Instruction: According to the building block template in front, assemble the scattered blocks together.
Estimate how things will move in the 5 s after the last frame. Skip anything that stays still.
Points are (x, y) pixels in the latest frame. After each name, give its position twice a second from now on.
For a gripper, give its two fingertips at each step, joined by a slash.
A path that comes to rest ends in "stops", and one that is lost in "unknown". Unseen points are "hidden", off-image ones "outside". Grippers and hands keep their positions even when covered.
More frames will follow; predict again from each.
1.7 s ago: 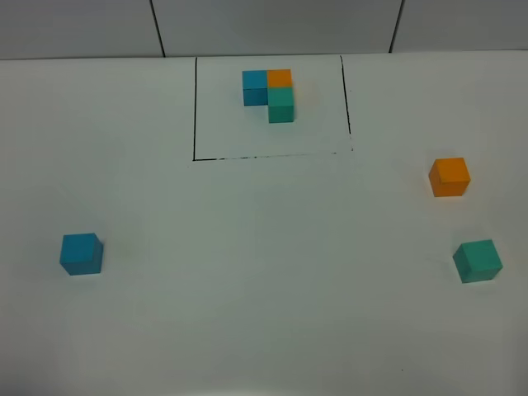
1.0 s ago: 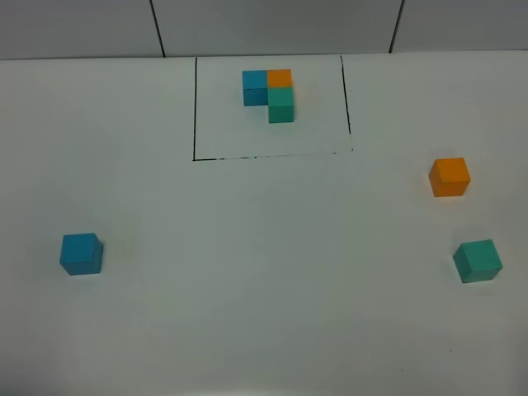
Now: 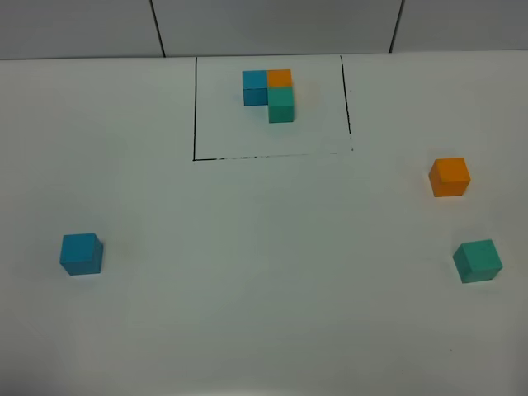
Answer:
blue cube: (82, 254) (82, 254) (82, 254) (82, 254) (82, 254) (82, 254) (82, 254) (80, 250) (159, 201) (229, 184) (285, 185)
left gripper: outside outside (68, 262)/(0, 272) (77, 254)/(4, 263) (94, 250)/(19, 259) (110, 253)/(39, 262) (104, 266)/(59, 272) (95, 264)/(61, 263) (166, 218)/(145, 204) (229, 206)/(220, 181) (280, 212)/(280, 180)

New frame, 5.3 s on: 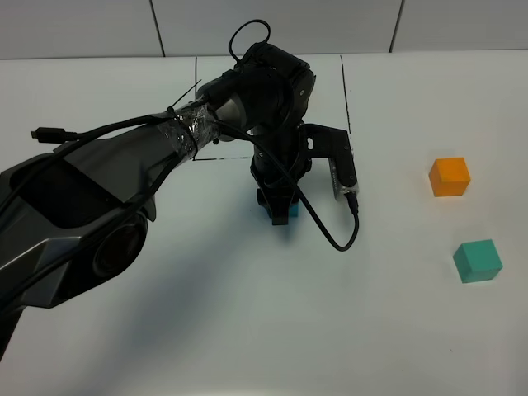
left gripper: (280, 223)/(280, 191) (281, 222)/(281, 190) (284, 229)/(284, 185) (278, 174)/(268, 136) (229, 111)/(199, 81) (126, 77)/(65, 54) (51, 92)/(0, 83) outside outside outside outside

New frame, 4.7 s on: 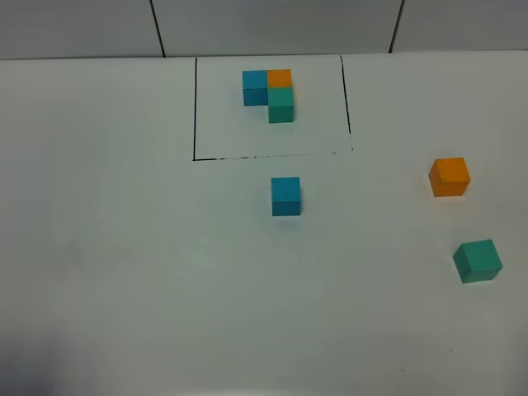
right gripper: outside outside outside outside outside outside outside outside outside (513, 265)/(526, 264) (503, 239)/(526, 237)

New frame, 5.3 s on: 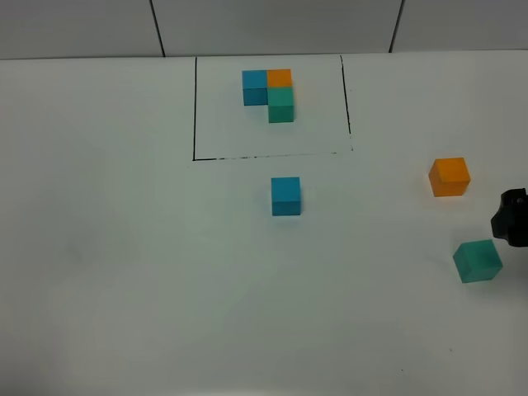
orange cube: (450, 177) (450, 177) (450, 177) (450, 177) (450, 177) (443, 177) (404, 181) (342, 192) (328, 195) (316, 195) (314, 196)
right gripper: (496, 234)/(526, 232) (488, 230)/(526, 226) (469, 198)/(526, 190) (445, 189)/(510, 178) (425, 181)/(492, 169) (423, 192)/(471, 181) (391, 200)/(416, 179) (349, 221)/(346, 188) (337, 222)/(332, 189) (326, 224)/(322, 190) (324, 225)/(319, 191)

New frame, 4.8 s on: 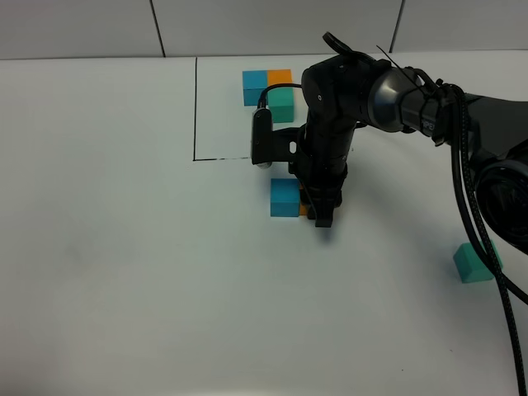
green cube: (478, 261) (478, 261) (478, 261) (478, 261) (478, 261) (477, 261) (477, 261) (446, 258) (358, 244) (320, 232) (314, 227)
right gripper: (323, 225)/(319, 191) (324, 225)/(319, 191) (317, 229)/(321, 185) (341, 209)/(359, 173) (419, 231)/(477, 213) (453, 257)/(519, 247) (456, 270)/(510, 265) (429, 275)/(473, 275) (340, 257)/(379, 258) (302, 245)/(339, 246) (296, 240)/(333, 241)

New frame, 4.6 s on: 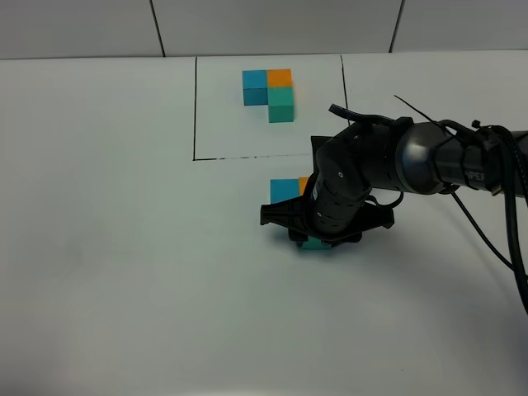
right gripper: (297, 242)/(334, 243) (296, 239)/(333, 241) (295, 237)/(332, 238) (295, 236)/(332, 237) (295, 236)/(332, 237) (295, 236)/(332, 237) (275, 231)/(353, 226) (279, 228)/(372, 213) (304, 219)/(398, 191) (419, 152)/(498, 136) (506, 142)/(526, 138)

